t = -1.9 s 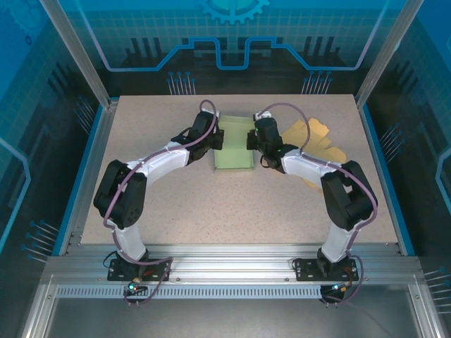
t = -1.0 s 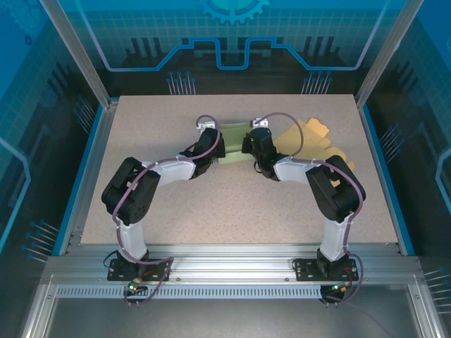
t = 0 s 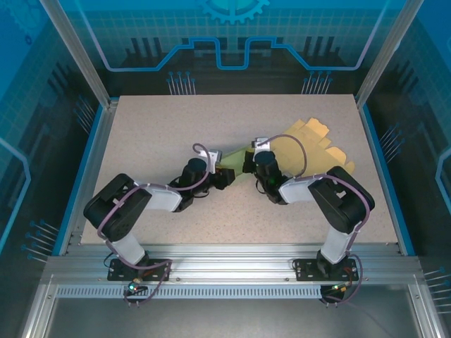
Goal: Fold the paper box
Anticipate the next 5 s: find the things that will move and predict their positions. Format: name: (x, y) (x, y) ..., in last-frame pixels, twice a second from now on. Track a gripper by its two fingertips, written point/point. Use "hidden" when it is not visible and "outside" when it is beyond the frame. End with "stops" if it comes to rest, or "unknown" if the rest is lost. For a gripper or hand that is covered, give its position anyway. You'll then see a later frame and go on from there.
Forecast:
green paper box: (234, 163) (233, 167) (232, 168) (231, 168) (232, 165) (230, 164) (229, 164) (230, 163) (226, 164) (220, 165) (221, 161)
robot's left gripper: (228, 170)/(235, 171) (221, 175)/(229, 178) (203, 176)/(212, 179) (223, 135)/(230, 137) (238, 159)/(241, 159) (232, 160)/(235, 160) (231, 159)/(236, 159) (212, 141)/(220, 141) (206, 161)/(211, 161) (202, 157)/(203, 156) (201, 156)/(204, 155)
robot's right gripper: (249, 151)/(249, 151) (249, 157)/(250, 157) (249, 157)/(250, 157) (249, 158)/(249, 158) (250, 168)/(251, 168) (244, 178)/(260, 173) (249, 160)/(266, 157) (248, 155)/(264, 156) (243, 160)/(257, 163) (236, 157)/(246, 164) (230, 158)/(234, 162)

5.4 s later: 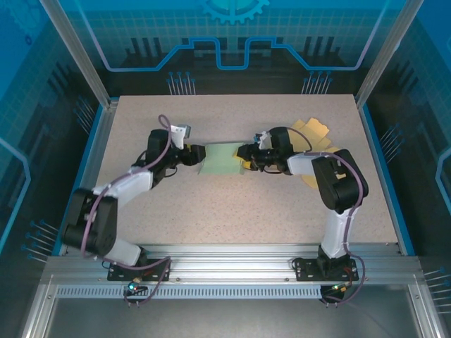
green paper box: (222, 159) (230, 162) (232, 166) (231, 169) (229, 173) (226, 178) (225, 180) (224, 179) (224, 178) (224, 177) (223, 175)
robot's left gripper: (194, 148)/(206, 149) (212, 159)/(222, 178) (213, 163)/(221, 181) (215, 169)/(219, 178) (218, 171)/(219, 181) (209, 180)/(212, 189) (212, 178)/(214, 188) (212, 178)/(214, 188) (212, 177)/(214, 187) (212, 175)/(215, 186) (211, 170)/(215, 181)
robot's right gripper: (234, 156)/(238, 161) (240, 160)/(244, 167) (242, 163)/(245, 170) (242, 162)/(247, 172) (258, 160)/(265, 172) (267, 156)/(278, 157) (246, 167)/(256, 163) (242, 165)/(247, 163) (241, 164)/(244, 163) stops

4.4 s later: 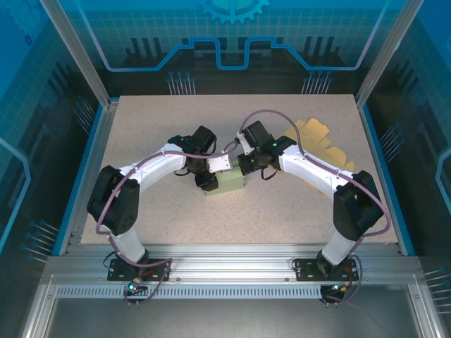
green paper box: (224, 177) (223, 175) (222, 172) (221, 171) (219, 173) (218, 177) stops
robot's left gripper: (212, 176)/(215, 187) (211, 170)/(215, 181) (211, 170)/(215, 181) (211, 170)/(215, 181) (209, 162)/(217, 176) (192, 155)/(203, 163) (189, 175)/(197, 177) (193, 183)/(193, 183) (188, 177)/(195, 179) (193, 178)/(194, 178) (196, 177)/(196, 177)

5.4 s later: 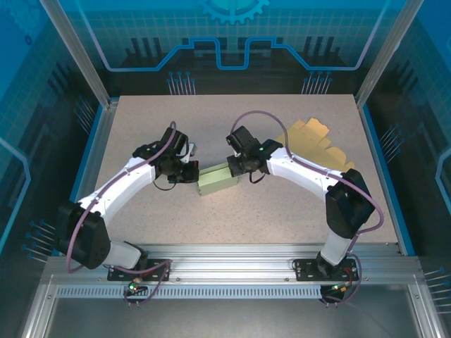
green paper box: (217, 179) (217, 180) (217, 180) (216, 180) (213, 180) (213, 180) (213, 179) (213, 177) (214, 173) stops
robot's left gripper: (197, 178)/(197, 178) (196, 182)/(197, 182) (196, 181)/(197, 181) (193, 181)/(198, 181) (189, 167)/(197, 167) (208, 161)/(222, 175) (204, 163)/(215, 186) (205, 172)/(209, 179) (208, 170)/(210, 175) (208, 170)/(210, 175) (203, 163)/(213, 180)
robot's right gripper: (236, 166)/(236, 166) (235, 167)/(236, 167) (235, 167)/(236, 167) (234, 167)/(234, 167) (232, 168)/(233, 168) (233, 169)/(234, 168) (232, 169)/(233, 169) (231, 170)/(232, 170) (233, 170)/(241, 168) (225, 163)/(237, 163) (226, 164)/(233, 164)

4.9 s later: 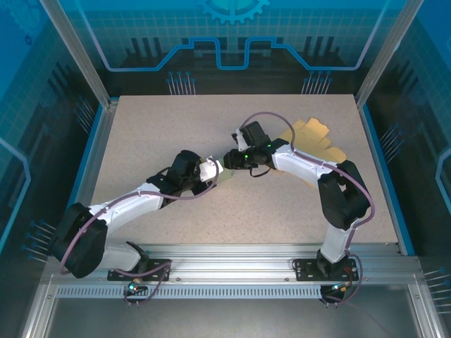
green paper box: (213, 172) (209, 169) (207, 154) (206, 134) (206, 127) stops
yellow paper box blank: (309, 155) (309, 155) (309, 155) (309, 155) (309, 155) (309, 155) (309, 155) (309, 155) (280, 155) (254, 163) (243, 160)
robot's left gripper: (204, 165)/(213, 180) (202, 168)/(208, 178) (201, 155)/(204, 162) (197, 131)/(200, 139) (196, 130)/(203, 148) (192, 120)/(213, 136) (178, 133)/(204, 136) (182, 139)/(205, 137) (182, 145)/(203, 140) (187, 157)/(206, 150) (188, 158)/(205, 154)
robot's right gripper: (226, 164)/(233, 164) (225, 164)/(232, 164) (243, 157)/(254, 159) (293, 160)/(312, 166) (293, 144)/(313, 153) (301, 120)/(323, 123) (304, 123)/(325, 121) (312, 131)/(327, 131) (302, 135)/(303, 135) (278, 145)/(278, 145) (267, 142)/(267, 142)

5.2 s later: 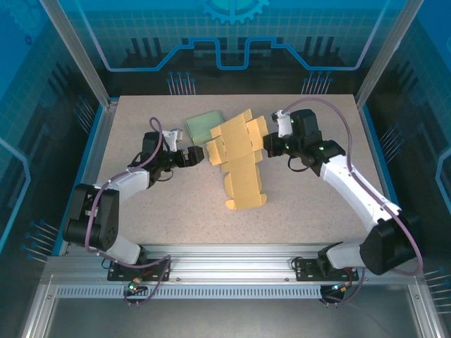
yellow paper box blank: (240, 157) (234, 159) (230, 161) (228, 161) (229, 165) (236, 178) (237, 175) (240, 177) (241, 168) stops
robot's left gripper: (187, 154)/(203, 152) (196, 108)/(208, 127) (196, 124)/(201, 138) (199, 124)/(202, 137) (201, 134)/(201, 135) (219, 149)/(219, 149) (233, 145)/(233, 145) (236, 151)/(236, 152) (237, 145)/(237, 145) (237, 148)/(237, 149) (234, 147)/(234, 147)
robot's right gripper: (264, 140)/(265, 140) (257, 144)/(257, 144) (251, 145)/(251, 145) (247, 146)/(247, 146) (253, 142)/(253, 142) (260, 151)/(266, 150) (277, 150)/(288, 152) (280, 153)/(290, 157) (259, 135)/(270, 139) (254, 144)/(264, 148) (251, 144)/(257, 147)

